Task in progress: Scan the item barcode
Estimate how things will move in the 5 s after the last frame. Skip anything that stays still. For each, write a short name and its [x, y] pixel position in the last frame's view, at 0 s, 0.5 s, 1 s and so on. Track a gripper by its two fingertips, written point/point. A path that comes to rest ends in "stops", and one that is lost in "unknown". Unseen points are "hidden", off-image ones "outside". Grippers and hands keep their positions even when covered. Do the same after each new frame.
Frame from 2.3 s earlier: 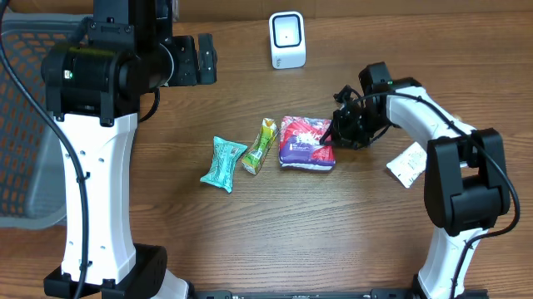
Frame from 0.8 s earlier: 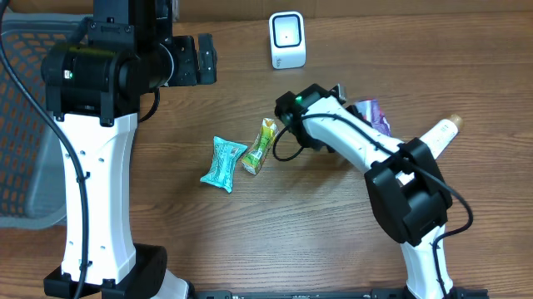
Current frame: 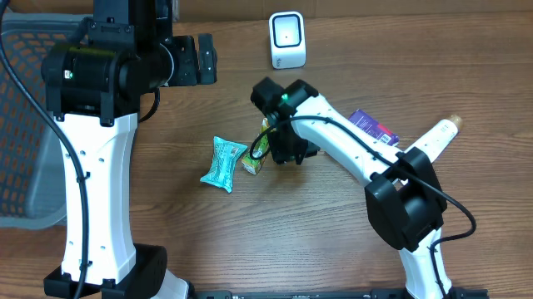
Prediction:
purple packet: [363, 141] [363, 143] [362, 145] [359, 152] [350, 173] [349, 174] [349, 174] [344, 160] [342, 156] [342, 156] [334, 147]
right gripper: [311, 152]/[281, 160] [336, 139]/[315, 143] [360, 126]/[350, 126] [365, 127]/[357, 126] [357, 144]/[347, 147] [376, 146]/[377, 156] [368, 179]/[374, 199] [367, 167]/[366, 189] [369, 158]/[379, 180] [346, 161]/[360, 176] [343, 148]/[349, 157]

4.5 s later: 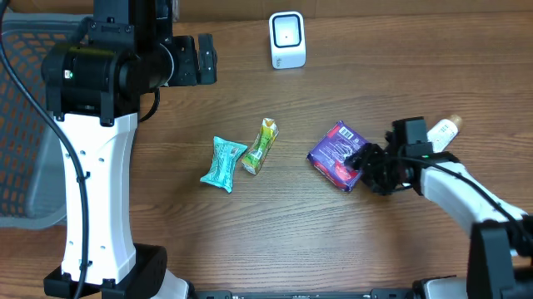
purple packet: [342, 156] [334, 147] [331, 143] [328, 144] [329, 98] [344, 19] [338, 3] [326, 4] [313, 6] [300, 10] [294, 25]
right gripper: [346, 161]/[360, 176] [343, 148]/[349, 157] [342, 142]/[347, 150] [338, 146]/[343, 151] [342, 99]/[347, 105] [357, 23]/[360, 31] [343, 6]/[347, 13] [322, 5]/[327, 11] [306, 6]/[311, 11] [297, 10]/[302, 14] [291, 26]/[298, 29]

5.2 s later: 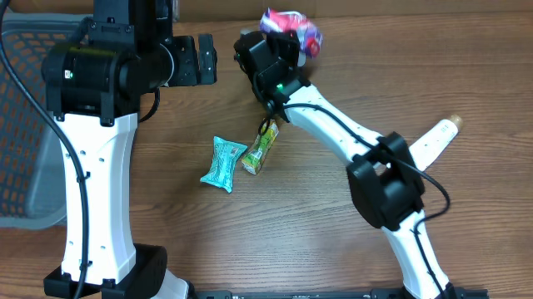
purple packet: [291, 32] [343, 48] [389, 101] [404, 121] stops
left gripper: [208, 51]/[208, 66] [208, 51]/[208, 66] [208, 51]/[208, 66] [205, 49]/[205, 64] [200, 45]/[201, 60] [148, 45]/[151, 60] [124, 46]/[128, 61] stops
right gripper: [289, 33]/[296, 37] [354, 43]/[358, 53] [403, 99]/[406, 107] [386, 112]/[388, 119] [338, 101]/[338, 108] [287, 105]/[288, 117] [268, 118]/[272, 131] [274, 131]/[280, 139] [274, 138]/[281, 144] [269, 142]/[279, 148] [263, 146]/[276, 152]

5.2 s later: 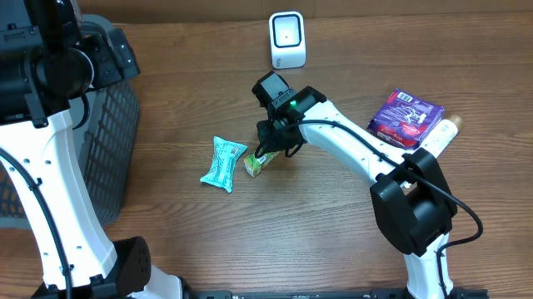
green and yellow snack pouch: [267, 153] [267, 153] [269, 153] [271, 154] [274, 164] [273, 174] [275, 173] [292, 164] [325, 146] [334, 141] [334, 141]
right gripper: [261, 148]/[275, 154] [263, 151]/[275, 155] [264, 151]/[276, 155] [277, 137]/[288, 137] [288, 153]/[305, 156] [291, 175]/[307, 176] [267, 172]/[281, 181] [289, 171]/[301, 172] [321, 144]/[321, 155] [313, 139]/[307, 158] [332, 126]/[323, 136]

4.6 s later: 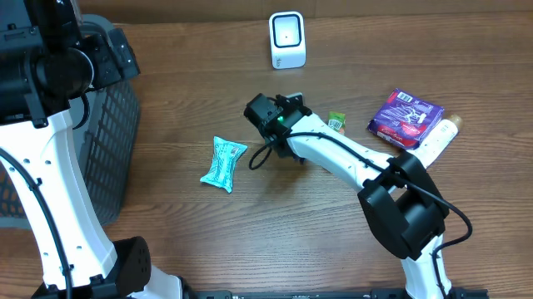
green and yellow snack pouch: [334, 141] [334, 141] [334, 141] [315, 145] [314, 146] [315, 146] [312, 145] [313, 145] [299, 131] [286, 95] [302, 67]
right gripper: [310, 140]/[303, 159] [338, 123]/[328, 130] [340, 137]/[327, 138] [321, 149]/[309, 150] [322, 146]/[303, 146] [326, 155]/[302, 154] [322, 161]/[303, 160] [322, 159]/[304, 158] [304, 144]/[296, 146] [285, 109]/[289, 115] [299, 81]/[303, 87]

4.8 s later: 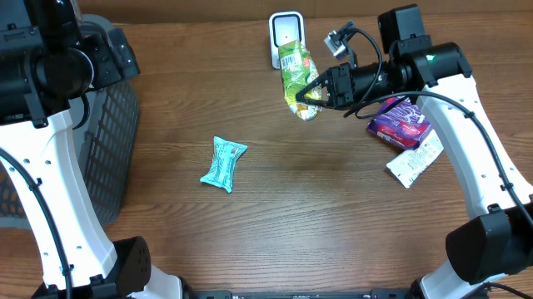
purple packet: [406, 119] [406, 119] [406, 119] [406, 119] [406, 119] [406, 119] [406, 119] [406, 119] [406, 107] [408, 102] [409, 102]
green and yellow snack pouch: [300, 81] [306, 46] [309, 16] [305, 7] [312, 5] [300, 17] [294, 25] [321, 42] [351, 143] [366, 189] [366, 189]
white tube with gold cap: [425, 152] [425, 152] [425, 152] [425, 152] [425, 152] [425, 152] [425, 152] [425, 152] [445, 157] [456, 159] [456, 159]
right gripper: [297, 96]/[300, 101] [304, 58]/[307, 65] [307, 25]/[311, 32] [304, 12]/[311, 16] [311, 9]/[318, 13] [300, 20]/[308, 24] [283, 33]/[290, 37] [307, 46]/[311, 55] [369, 92]/[382, 105] [367, 126]/[390, 134] [339, 172]/[365, 174]

